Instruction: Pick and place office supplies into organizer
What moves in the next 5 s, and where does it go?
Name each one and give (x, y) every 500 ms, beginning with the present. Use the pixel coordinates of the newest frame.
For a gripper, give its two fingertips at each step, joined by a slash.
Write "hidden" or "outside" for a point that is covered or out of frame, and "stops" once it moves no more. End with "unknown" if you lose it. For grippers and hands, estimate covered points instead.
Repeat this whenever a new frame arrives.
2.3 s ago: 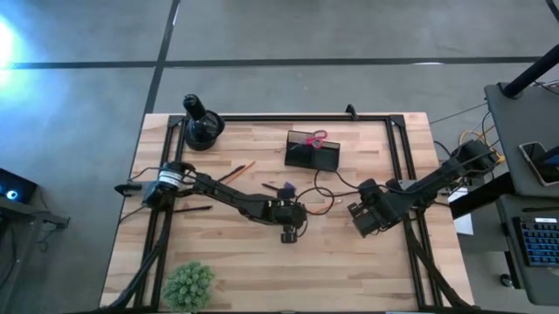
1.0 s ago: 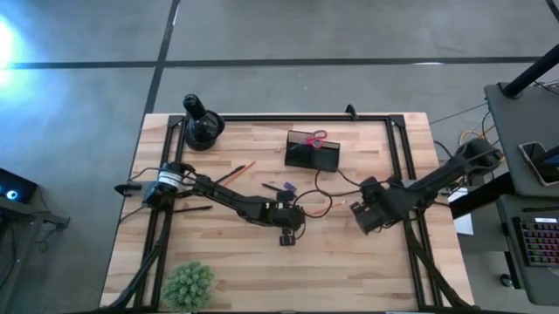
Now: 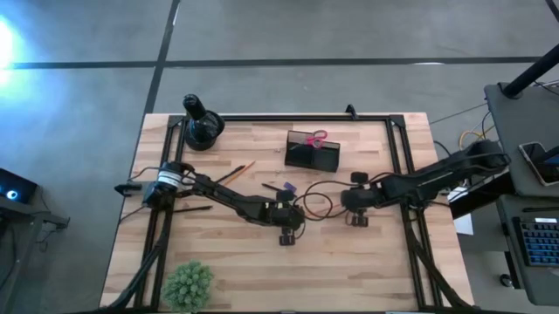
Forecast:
orange pencil: (325, 208) (325, 206) (323, 198) (325, 182) (328, 174) stops
robot's left gripper: (301, 218)/(301, 218) (300, 218)/(300, 218) (301, 215)/(301, 215) (311, 192)/(311, 192) (309, 185)/(309, 185) (311, 176)/(311, 176) (309, 181)/(309, 181) stops
robot's right gripper: (346, 204)/(345, 201) (346, 206)/(345, 200) (345, 209)/(345, 200) (355, 188)/(358, 182) (357, 183)/(359, 180) (357, 181)/(359, 178) (357, 182)/(359, 178) (357, 179)/(359, 175) (352, 174)/(356, 168) (348, 169)/(349, 162) (346, 171)/(346, 165)

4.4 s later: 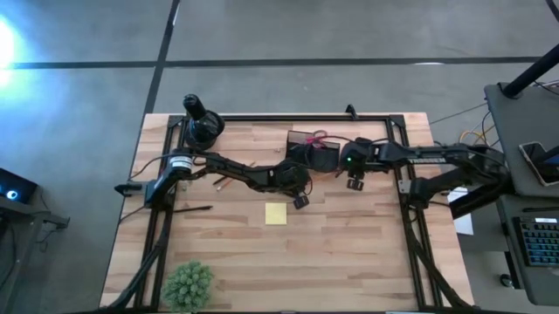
orange pencil: (327, 174) (327, 174) (327, 174) (328, 174) (332, 174) (330, 172) (318, 162) (320, 134) (328, 121) (317, 129) (308, 133)
robot's left gripper: (306, 182)/(306, 182) (307, 182)/(307, 182) (307, 182)/(307, 182) (307, 181)/(307, 181) (314, 178)/(314, 178) (295, 175)/(295, 175) (268, 179)/(268, 179) (257, 195)/(257, 195) (219, 199)/(219, 199) (216, 208)/(216, 208) (220, 210)/(220, 210)
robot's right gripper: (348, 169)/(349, 162) (347, 171)/(347, 165) (348, 170)/(347, 167) (348, 169)/(347, 168) (354, 167)/(354, 166) (357, 182)/(357, 182) (345, 184)/(345, 183) (342, 157)/(342, 157) (351, 114)/(351, 114) (349, 115)/(349, 114) (335, 120)/(335, 119)

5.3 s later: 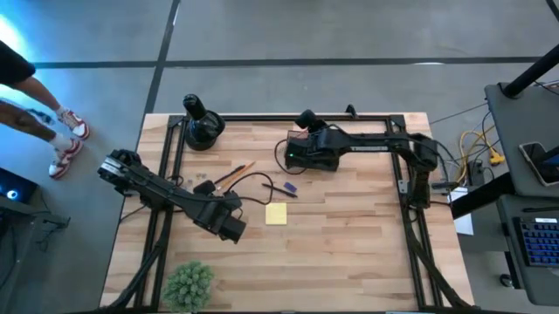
robot's left gripper: (222, 208)/(222, 208) (224, 205)/(224, 205) (226, 201)/(226, 201) (240, 207)/(240, 207) (253, 213)/(253, 213) (253, 219)/(253, 219) (265, 232)/(265, 232) (281, 238)/(281, 238) (271, 224)/(271, 224) (271, 223)/(271, 223) (271, 219)/(271, 219)
robot's right gripper: (322, 120)/(321, 120) (320, 127)/(319, 126) (326, 131)/(322, 125) (320, 167)/(324, 160) (311, 211)/(316, 206) (296, 215)/(300, 210) (293, 218)/(298, 214) (288, 212)/(292, 208) (285, 208)/(288, 203) (286, 214)/(288, 208) (276, 213)/(277, 206)

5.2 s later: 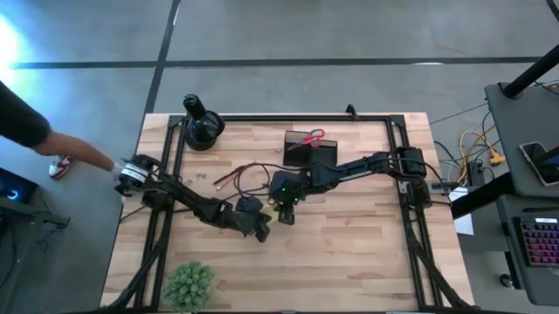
yellow sticky note pad: (273, 210) (275, 206) (297, 194) (327, 174) (331, 151) (326, 155) stops
robot's left gripper: (271, 218)/(271, 218) (273, 215)/(273, 215) (272, 211)/(272, 211) (266, 210)/(266, 210) (266, 210)/(266, 210) (266, 210)/(266, 210) (266, 210)/(266, 210) (266, 210)/(266, 210) (267, 209)/(267, 209) (276, 200)/(276, 200) (276, 189)/(276, 193)
robot's right gripper: (274, 212)/(274, 206) (277, 211)/(277, 211) (292, 192)/(292, 192) (339, 178)/(339, 178) (337, 154)/(337, 154) (326, 154)/(327, 154) (324, 156)/(325, 156) (331, 152)/(336, 149) (340, 143)/(346, 137) (337, 159)/(341, 154) (355, 193)/(361, 185)

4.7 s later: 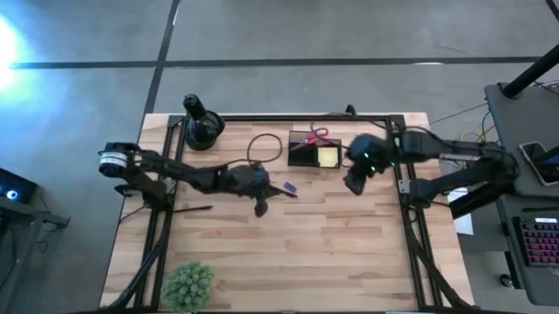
black pen: (279, 190) (279, 190) (279, 190) (277, 191) (280, 184) (295, 160) (311, 131) (311, 134) (308, 139) (302, 142) (302, 142)
robot's left gripper: (281, 192)/(281, 192) (279, 186)/(279, 192) (285, 187)/(284, 194) (279, 192)/(278, 195) (279, 189)/(279, 189) (305, 145)/(306, 145) (315, 123)/(315, 123) (312, 130)/(312, 131) (307, 133)/(308, 135) (305, 140)/(309, 147) (246, 156)/(253, 161)
robot's right gripper: (344, 178)/(348, 172) (360, 196)/(366, 188) (361, 198)/(368, 189) (362, 198)/(368, 189) (361, 195)/(367, 187) (354, 172)/(363, 168) (353, 163)/(363, 159) stops

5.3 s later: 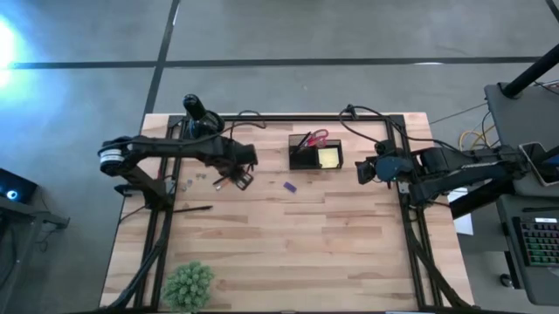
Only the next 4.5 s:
dark ballpoint pen: (229, 175) hidden hidden hidden hidden (262, 156) (280, 169) (303, 186) (304, 186) hidden
orange pencil: (236, 175) (236, 175) (236, 175) (236, 175) (237, 176) (243, 182) (250, 190) stops
robot's left gripper: (232, 170)/(237, 174) (221, 175)/(224, 179) (220, 176)/(223, 180) (223, 180)/(226, 184) (225, 184)/(225, 184) (235, 173)/(235, 173) (283, 148)/(284, 148) (302, 149)/(302, 149) (285, 184)/(287, 190) (256, 198)/(262, 207)
robot's right gripper: (356, 163)/(366, 159) (355, 166)/(365, 162) (355, 165)/(365, 162) (355, 165)/(365, 162) (355, 165)/(364, 162) (355, 165)/(365, 162) (355, 165)/(365, 162) (355, 173)/(364, 169) (336, 202)/(339, 190) (315, 198)/(310, 186)

